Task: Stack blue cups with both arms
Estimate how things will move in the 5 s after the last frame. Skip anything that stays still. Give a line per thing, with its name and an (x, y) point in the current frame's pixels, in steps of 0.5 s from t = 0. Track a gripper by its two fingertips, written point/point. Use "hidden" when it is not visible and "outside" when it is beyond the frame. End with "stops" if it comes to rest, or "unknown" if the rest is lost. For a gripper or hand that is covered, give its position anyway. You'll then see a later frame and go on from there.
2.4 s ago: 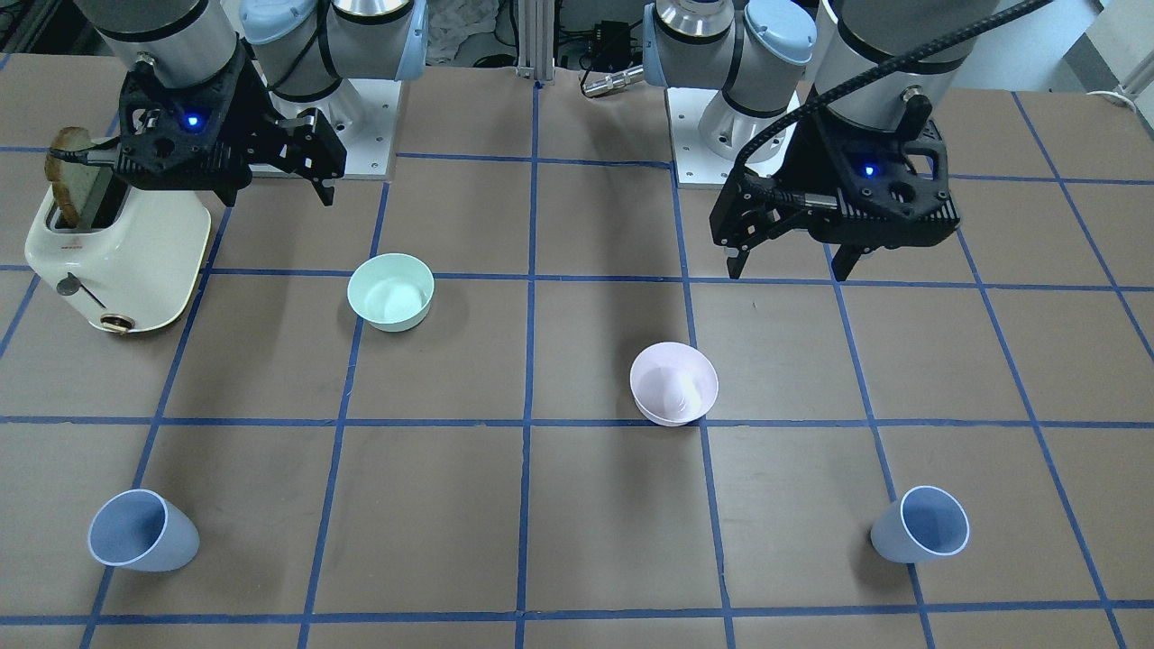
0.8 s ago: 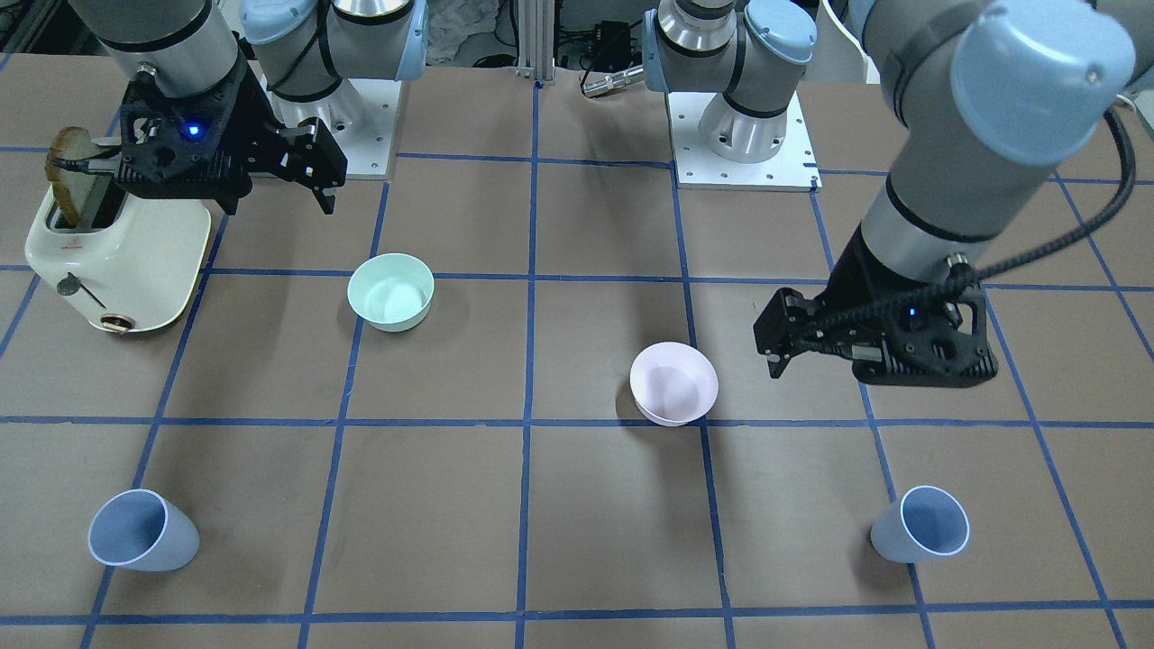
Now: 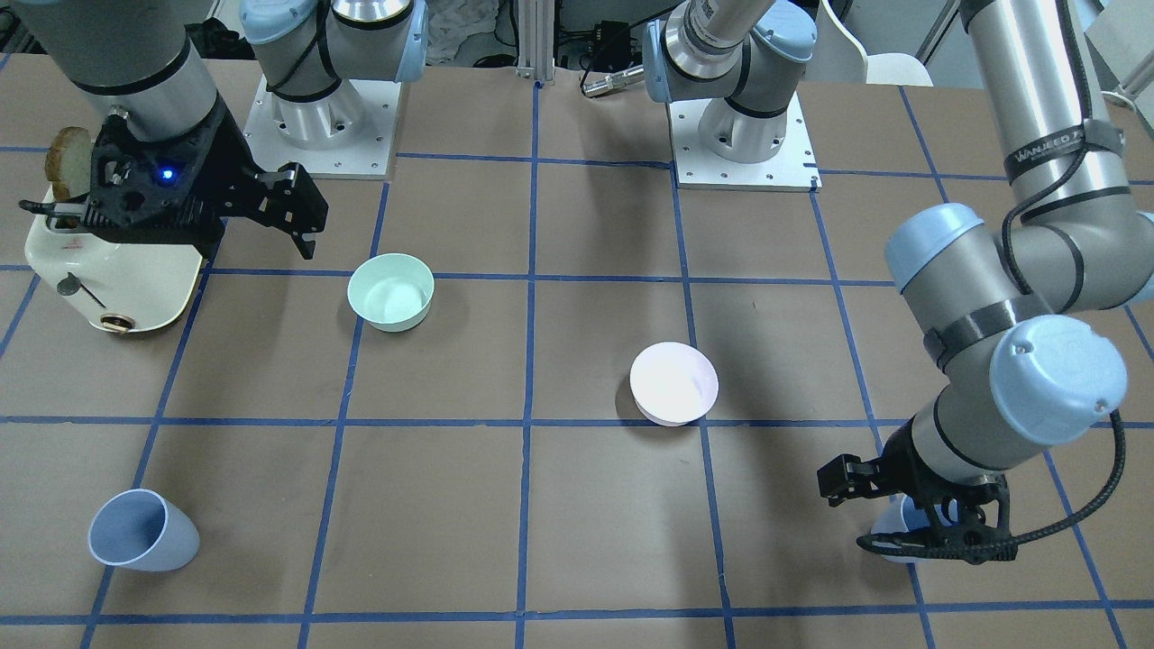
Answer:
blue cup: (144, 530) (144, 530) (144, 530) (144, 530) (144, 530) (145, 529) (149, 524) (154, 516) (165, 468) (203, 461) (217, 462)
blue cup: (920, 525) (920, 525) (920, 525) (920, 525) (857, 520) (717, 517) (636, 536) (557, 555) (530, 579) (524, 590) (518, 594)
robot's left gripper: (907, 496)/(830, 493) (908, 517)/(836, 514) (890, 520)/(864, 518) (889, 519)/(886, 518) (822, 518)/(819, 518) (662, 484)/(658, 485) (569, 469)/(565, 470) (528, 538)/(525, 539) (503, 565)/(499, 566) (498, 578)/(494, 579) (504, 580)/(487, 584)
robot's right gripper: (308, 255)/(218, 253) (264, 316)/(175, 311) (178, 453)/(81, 461) (125, 561)/(26, 574) (131, 547)/(39, 563) (145, 529)/(59, 546) (150, 524)/(89, 536) (123, 524)/(117, 525) (127, 478)/(123, 479) (172, 465)/(168, 465) (184, 465)/(180, 465)

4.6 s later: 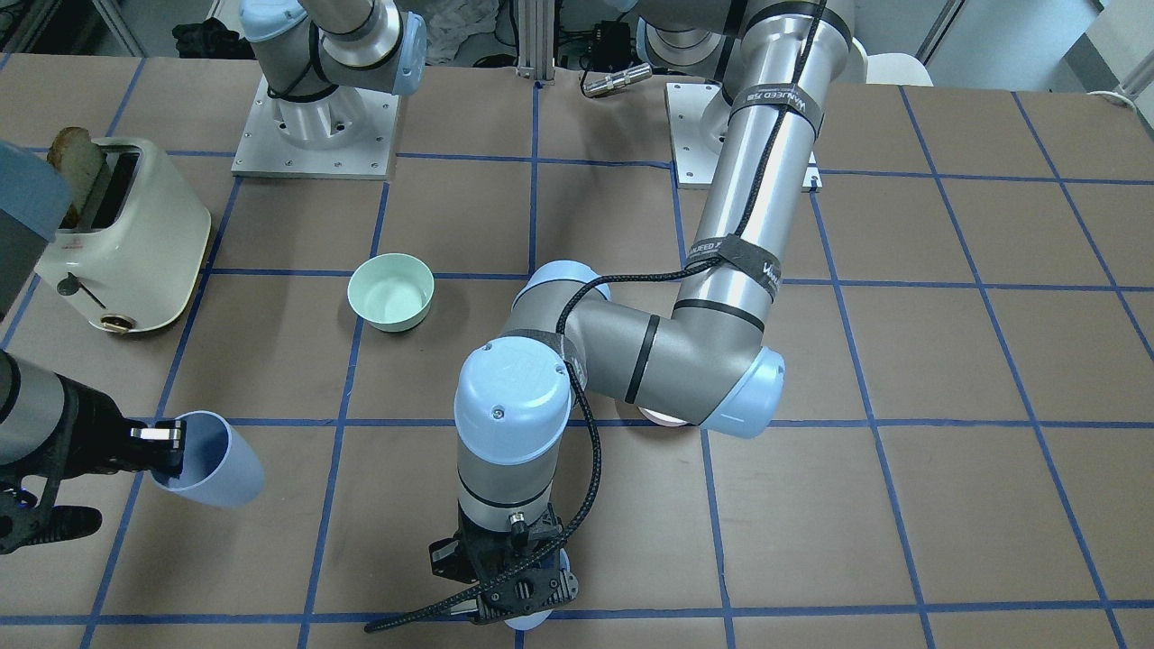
blue cup: (209, 460) (218, 462) (227, 465) (289, 483) (362, 505) (431, 528) (489, 548) (494, 561) (497, 563) stops
robot's left gripper: (498, 580)/(494, 581) (510, 579)/(481, 585) (568, 552)/(482, 568) (716, 404)/(620, 412) (772, 269)/(683, 272) (795, 275)/(710, 272) (808, 290)/(717, 282) stops
robot's right gripper: (177, 465)/(173, 465) (185, 465)/(181, 465) (187, 467)/(183, 467) (250, 478)/(246, 478) (353, 497)/(349, 497) (431, 511)/(427, 510) (457, 539)/(453, 538) (463, 551)/(459, 549) (464, 551)/(460, 549) stops

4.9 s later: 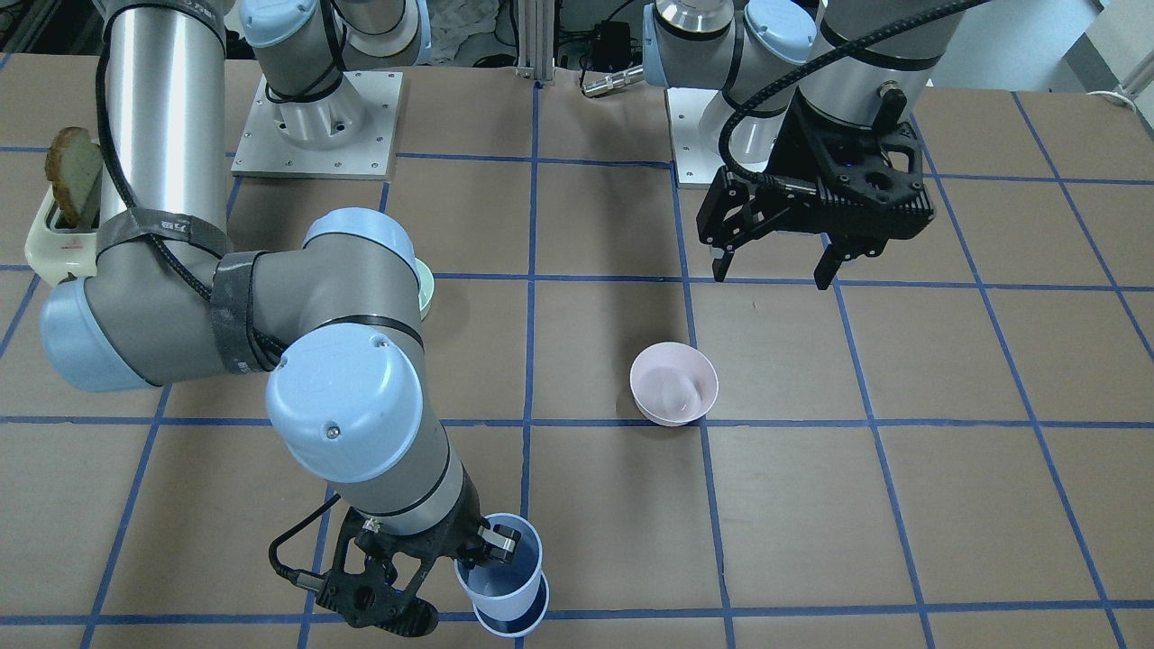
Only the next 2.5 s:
blue cup: (501, 566) (505, 580) (507, 589) stops
robot's right gripper: (470, 555)/(466, 554) (489, 562)/(448, 549) (484, 552)/(406, 532) (385, 448)/(292, 436) (337, 324)/(247, 316) (340, 272)/(251, 265)

